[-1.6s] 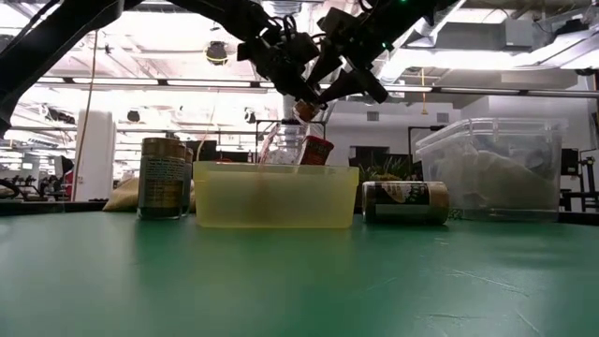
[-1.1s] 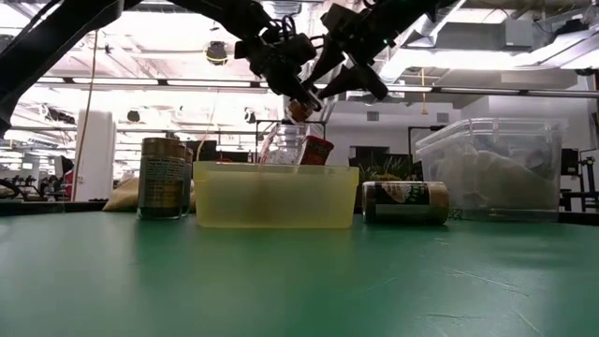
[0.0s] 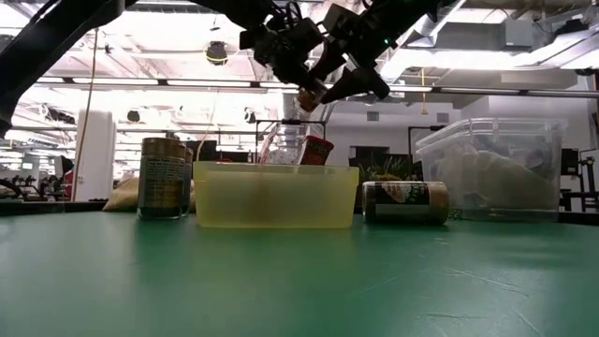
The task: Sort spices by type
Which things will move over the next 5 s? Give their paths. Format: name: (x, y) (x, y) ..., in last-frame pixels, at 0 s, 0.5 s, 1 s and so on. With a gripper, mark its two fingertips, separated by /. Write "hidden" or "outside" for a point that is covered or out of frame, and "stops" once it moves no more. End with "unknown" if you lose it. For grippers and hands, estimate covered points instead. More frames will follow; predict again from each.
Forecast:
small spice jar with orange-brown contents: (311, 96) (314, 96) (317, 96) (323, 91) (329, 100) (315, 134) hidden hidden hidden hidden hidden
robot's left gripper: (324, 91)/(315, 84) (329, 86)/(319, 79) (333, 88)/(324, 78) (319, 96)/(308, 83) (289, 101)/(285, 92) (257, 87)/(259, 84) (245, 107)/(249, 104) (243, 118)/(246, 116) (253, 120)/(256, 117) (255, 128)/(258, 126) (254, 129)/(257, 127)
robot's right gripper: (320, 102)/(310, 82) (318, 100)/(308, 80) (320, 99)/(313, 86) (324, 101)/(318, 89) (331, 101)/(326, 93) (309, 132)/(309, 130) (305, 161)/(306, 161) (309, 173)/(310, 173) (312, 177)/(313, 177) stops

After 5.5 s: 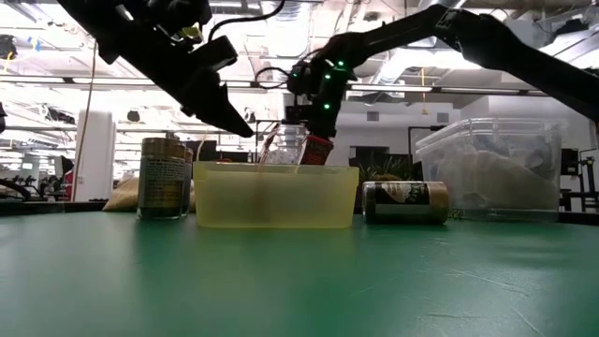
gold-lidded spice jar with nutrition label: (161, 179) (161, 179) (161, 179) (160, 179) (159, 179) (159, 179) (159, 179) (159, 179) (157, 179) (142, 173) (142, 164)
robot's left gripper: (248, 134)/(252, 135) (221, 105)/(223, 104) (208, 99)/(210, 94) (182, 117)/(183, 110) (162, 126)/(155, 121) (163, 123)/(128, 119) (179, 128)/(128, 130) (180, 153)/(129, 155) (174, 166)/(133, 168) (147, 159)/(109, 155) (150, 147)/(108, 135)
robot's right gripper: (308, 168)/(308, 166) (304, 116)/(305, 118) (361, 123)/(358, 128) (384, 104)/(377, 112) (393, 79)/(384, 87) (369, 68)/(366, 81) (340, 105)/(343, 116) (334, 99)/(337, 115) (336, 100)/(338, 115) (361, 68)/(358, 86) (377, 56)/(369, 74)

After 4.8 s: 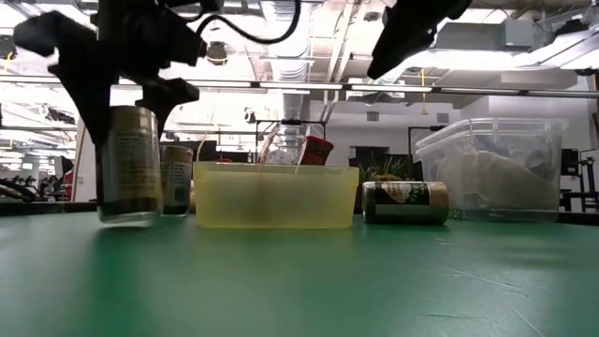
gold-lidded spice jar with nutrition label: (128, 165) (163, 164) (198, 163) (199, 163) (199, 163) (199, 163) (199, 163) (199, 163) (216, 161) (321, 98) hidden
robot's left gripper: (148, 154)/(106, 146) (169, 150)/(119, 137) (212, 149)/(151, 132) (204, 81)/(144, 60) (171, 71)/(126, 46) (159, 37)/(107, 4) (122, 68)/(67, 47) (127, 56)/(82, 27) (128, 56)/(86, 26) (144, 46)/(115, 23) (152, 29)/(122, 5)
robot's right gripper: (375, 56)/(369, 75) (412, 71)/(400, 86) (454, 44)/(434, 63) outside/(398, 22) (273, 20)/(263, 45) (231, 31)/(206, 62) (213, 56)/(185, 76) (210, 92)/(178, 106) (201, 130)/(177, 135) (328, 42)/(296, 74) outside/(449, 2)

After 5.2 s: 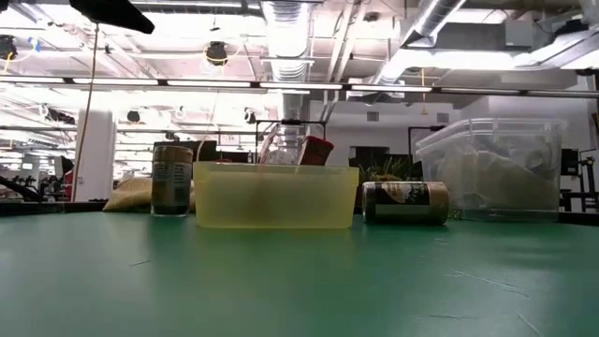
gold-lidded spice jar with barcode label: (171, 181) (171, 181) (171, 181) (171, 181) (171, 181) (171, 181) (171, 181) (171, 181) (171, 181) (168, 178) (143, 155)
robot's left gripper: (153, 27)/(123, 0) (156, 23)/outside (155, 24)/outside (153, 29)/(123, 2) (146, 36)/(118, 8) (170, 85)/(159, 72) (178, 118)/(174, 109) (184, 150)/(185, 144) (171, 177)/(171, 175) (168, 181)/(167, 179) (142, 160)/(133, 149)
robot's right gripper: outside outside outside outside outside (433, 73)/(430, 77) (362, 93)/(363, 95) (354, 82)/(351, 87) (356, 81)/(350, 86) (363, 79)/(357, 85) (355, 57)/(348, 69)

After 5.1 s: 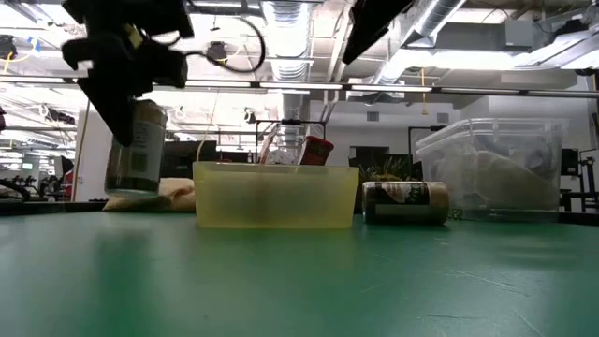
gold-lidded spice jar with barcode label: (137, 150) (137, 136) (149, 154) (159, 162) (159, 164) (159, 164) (159, 164) (159, 163) (160, 163) (210, 157) (343, 139)
robot's left gripper: (142, 158)/(130, 146) (135, 149)/(111, 127) (171, 174)/(138, 166) (188, 140)/(148, 125) (149, 97)/(102, 74) (128, 80)/(83, 53) (126, 73)/(83, 45) (106, 91)/(61, 67) (105, 81)/(64, 54) (104, 80)/(65, 51) (135, 59)/(111, 47)
robot's right gripper: (350, 49)/(343, 64) (370, 47)/(359, 64) (373, 41)/(362, 60) (377, 41)/(366, 60) (307, 55)/(293, 75) (221, 41)/(196, 60) (166, 41)/(147, 63) (157, 72)/(141, 90) (166, 112)/(147, 123) (185, 121)/(167, 130) (342, 93)/(304, 121)

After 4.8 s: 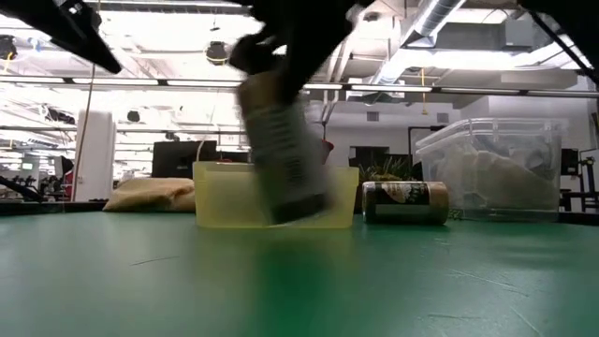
gold-lidded spice jar with barcode label: (284, 149) (433, 124) (491, 0) hidden hidden hidden hidden hidden hidden hidden hidden
robot's left gripper: (119, 70)/(86, 48) (136, 52)/(103, 38) (125, 21)/outside (113, 45)/outside (116, 35)/outside (116, 35)/outside (116, 35)/outside (140, 19)/outside (135, 37)/outside (133, 42)/(51, 0) (133, 43)/(51, 0)
robot's right gripper: (276, 101)/(246, 122) (423, 56)/(371, 99) outside outside outside outside outside outside outside outside outside

